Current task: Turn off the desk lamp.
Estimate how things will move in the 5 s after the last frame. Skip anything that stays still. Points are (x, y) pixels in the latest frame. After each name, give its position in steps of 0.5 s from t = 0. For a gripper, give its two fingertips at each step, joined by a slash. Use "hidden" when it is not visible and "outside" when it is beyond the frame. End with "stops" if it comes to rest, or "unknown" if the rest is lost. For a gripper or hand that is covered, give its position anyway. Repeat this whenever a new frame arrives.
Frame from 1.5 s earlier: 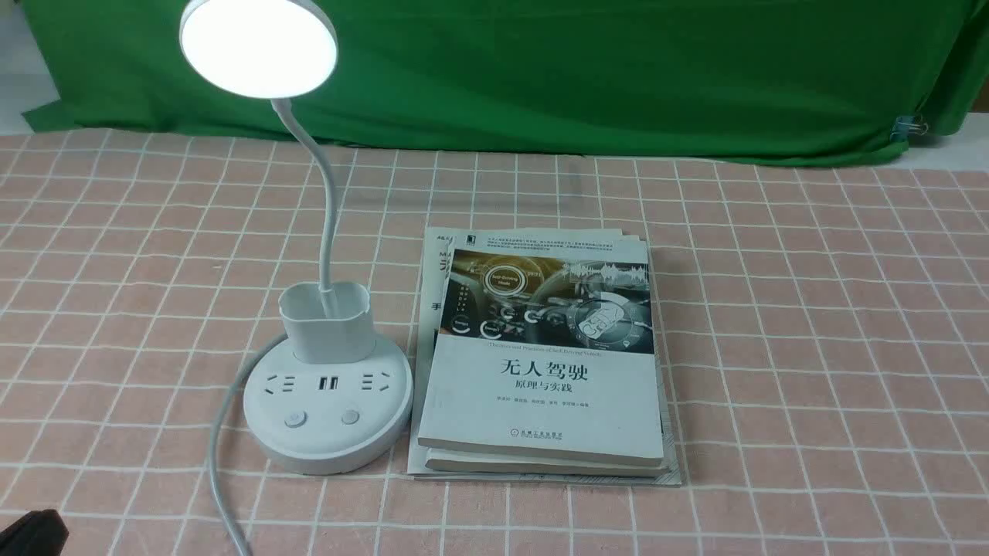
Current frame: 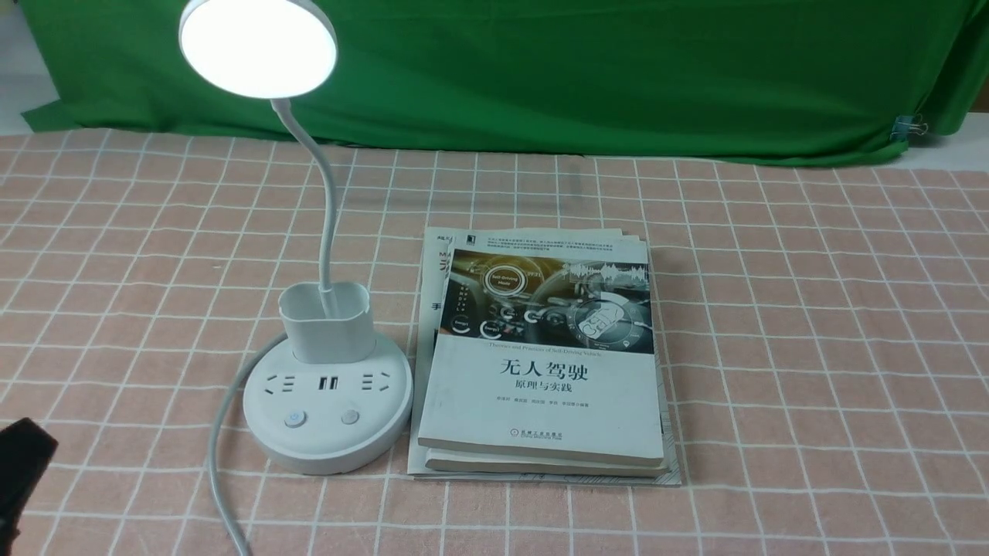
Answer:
robot's left gripper: (26, 414)/(26, 414) (193, 453)/(194, 453) (346, 405)/(346, 405) (363, 399)/(363, 399) (363, 386)/(363, 386) (357, 378)/(357, 378) (359, 380)/(359, 380) (364, 387)/(364, 387) (364, 393)/(365, 393) (294, 388)/(295, 388) (225, 461)/(226, 461)

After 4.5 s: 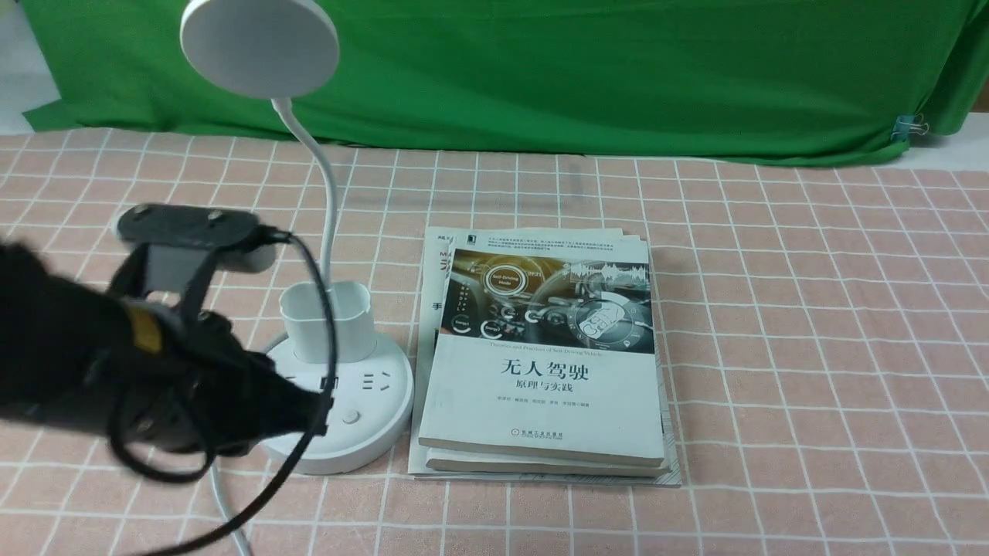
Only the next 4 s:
robot's left gripper: (294, 388)/(295, 388) (225, 461)/(226, 461) (222, 430)/(222, 430) (30, 408)/(30, 408) (52, 500)/(53, 500) (59, 508)/(59, 508) stops

